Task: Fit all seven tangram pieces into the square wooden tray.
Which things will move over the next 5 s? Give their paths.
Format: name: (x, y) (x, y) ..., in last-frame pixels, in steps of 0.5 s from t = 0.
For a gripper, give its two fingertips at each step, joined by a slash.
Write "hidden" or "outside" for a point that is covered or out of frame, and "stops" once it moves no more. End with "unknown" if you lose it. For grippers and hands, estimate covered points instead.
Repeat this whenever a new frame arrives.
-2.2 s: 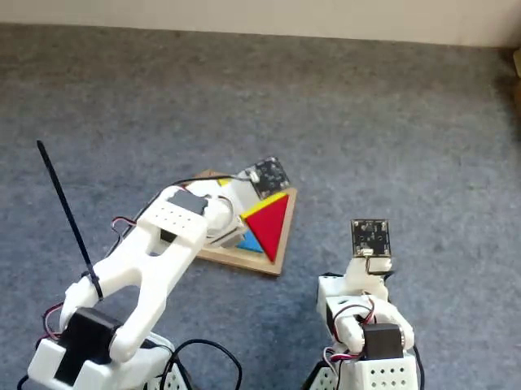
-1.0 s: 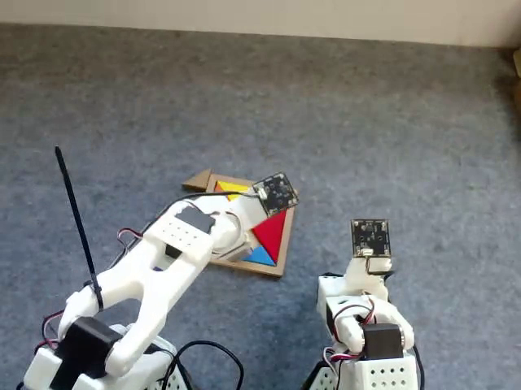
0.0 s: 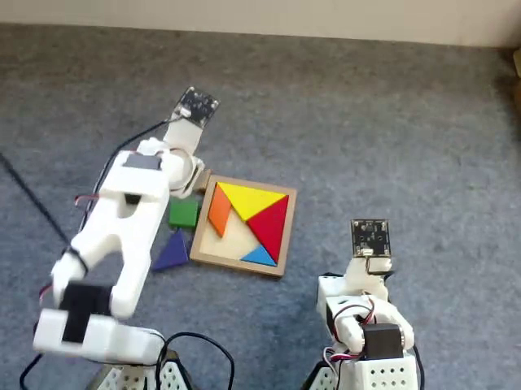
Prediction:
small brown triangle: (199, 180) (199, 178) (195, 173) (192, 168) hidden hidden hidden hidden hidden hidden hidden
left gripper: (178, 185)/(196, 193) (178, 178)/(199, 185) (174, 168)/(194, 174) (173, 161)/(191, 168) (182, 163)/(196, 180) (186, 168)/(197, 188) (187, 174)/(195, 194) (194, 175)/(202, 192) (203, 175)/(212, 188) (212, 175)/(222, 184) (215, 197)/(225, 206)
right gripper: (352, 294)/(361, 294) (348, 294)/(358, 294) (346, 295)/(355, 294) (343, 295)/(353, 294) stops

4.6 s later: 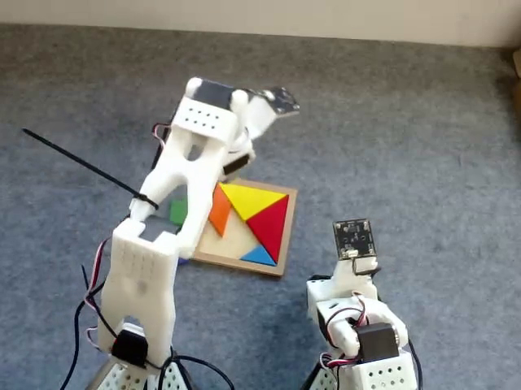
small brown triangle: hidden hidden (212, 223) (210, 223) (211, 224) (219, 227) (227, 232) (236, 238) (242, 245) stops
left gripper: (214, 175)/(224, 184) (215, 203)/(225, 212) (210, 216)/(222, 225) (206, 218)/(219, 227) (206, 218)/(219, 227) (213, 222)/(228, 231) (222, 226)/(238, 236) (225, 228)/(247, 238) (221, 225)/(250, 236) (219, 227)/(246, 238) (210, 224)/(235, 236)

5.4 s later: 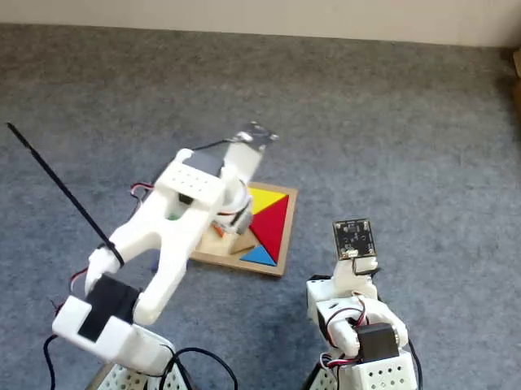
small brown triangle: (242, 245) (242, 245) (236, 243) (231, 241) (229, 246) (231, 251) hidden hidden (230, 245) hidden hidden
left gripper: (216, 225)/(240, 234) (243, 248)/(252, 253) (239, 245)/(247, 249) (235, 243)/(243, 247) (232, 247)/(240, 251) (236, 252)/(244, 256) (248, 258)/(256, 262) (253, 260)/(262, 264) (242, 250)/(250, 255) (234, 254)/(242, 258) (229, 256)/(237, 260)

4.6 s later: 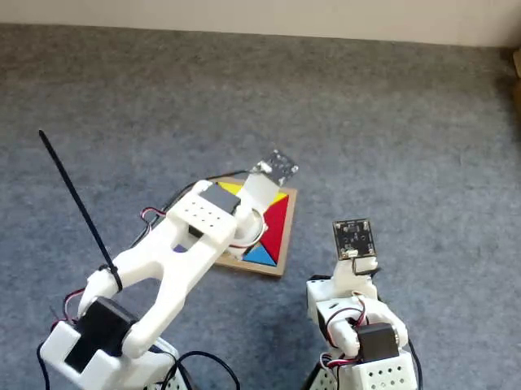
small brown triangle: hidden hidden hidden hidden (227, 229) (230, 224) (233, 219) stops
left gripper: (233, 255)/(241, 259) (228, 256)/(236, 260) (234, 248)/(242, 252) (239, 241)/(247, 245) (237, 233)/(246, 237) (233, 225)/(241, 228) (215, 223)/(225, 226) (172, 219)/(189, 221) (165, 216)/(190, 219) (166, 209)/(192, 211) (165, 205)/(193, 207)

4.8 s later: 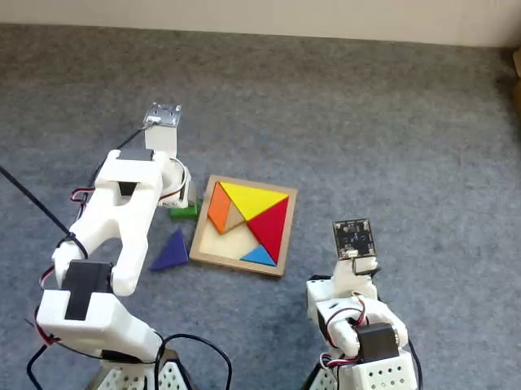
green square: (183, 206) (180, 208) (176, 210) (173, 211) (172, 212) (176, 213) (177, 213) (176, 214) (176, 214) (177, 214) hidden
left gripper: (166, 205)/(194, 206) (162, 205)/(192, 208) (158, 206)/(190, 210) (155, 206)/(188, 211) (155, 207)/(187, 213) (157, 205)/(184, 209) (156, 206)/(186, 212) (155, 210)/(190, 218) (156, 212)/(193, 222) (160, 210)/(194, 220) (175, 228)/(200, 234)

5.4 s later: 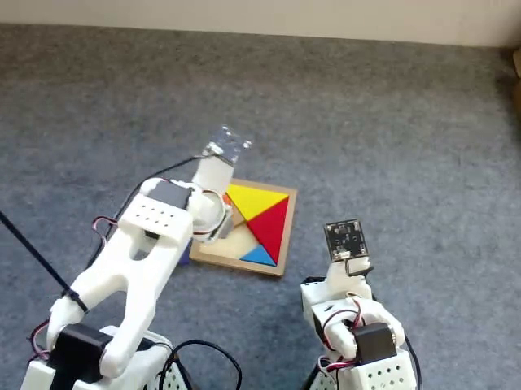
left gripper: (200, 232)/(225, 238) (218, 236)/(241, 246) (223, 238)/(247, 250) (212, 238)/(236, 247) (187, 242)/(215, 251) (167, 251)/(199, 263) (161, 259)/(196, 272) (157, 257)/(193, 269) (155, 253)/(192, 270) stops

